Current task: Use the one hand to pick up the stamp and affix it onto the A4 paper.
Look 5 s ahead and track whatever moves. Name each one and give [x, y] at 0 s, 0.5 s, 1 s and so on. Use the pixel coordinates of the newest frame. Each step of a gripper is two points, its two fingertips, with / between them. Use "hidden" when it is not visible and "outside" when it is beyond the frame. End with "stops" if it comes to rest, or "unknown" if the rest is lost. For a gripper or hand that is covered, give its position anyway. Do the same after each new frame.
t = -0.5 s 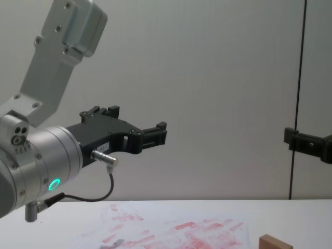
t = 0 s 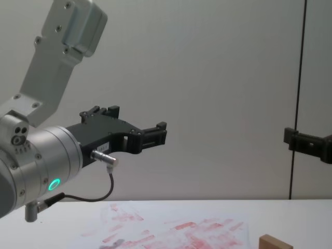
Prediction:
wooden block stamp: [275, 248] [275, 248] [275, 248] [275, 248] [275, 248] [275, 248] [275, 248] [275, 248] [275, 248] [264, 233] [228, 205]
robot's right gripper: [288, 128]/outside [288, 128]/outside [298, 134]/outside [310, 167]/outside [295, 207]/outside [277, 233]/[317, 214] [259, 246]/[297, 226] [258, 248]/[285, 233] [267, 244]/[276, 239] [259, 224]/[268, 219] [219, 190]/[228, 187]

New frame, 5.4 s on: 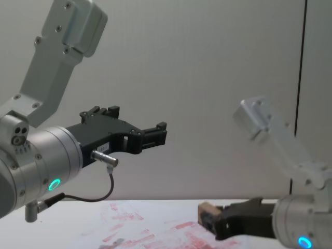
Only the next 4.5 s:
wooden block stamp: [212, 220] [198, 247] [201, 242] [214, 225] [262, 210] [294, 211] [298, 234] [293, 245] [292, 247] [290, 248]
robot's right gripper: [205, 210]/[213, 205] [191, 238]/[200, 233] [190, 243]/[199, 238] [201, 206]/[210, 202] [255, 177]/[264, 175] [291, 203]/[300, 200] [292, 227]/[301, 224] [281, 238]/[289, 234] [266, 245]/[290, 234] [258, 248]/[296, 231]

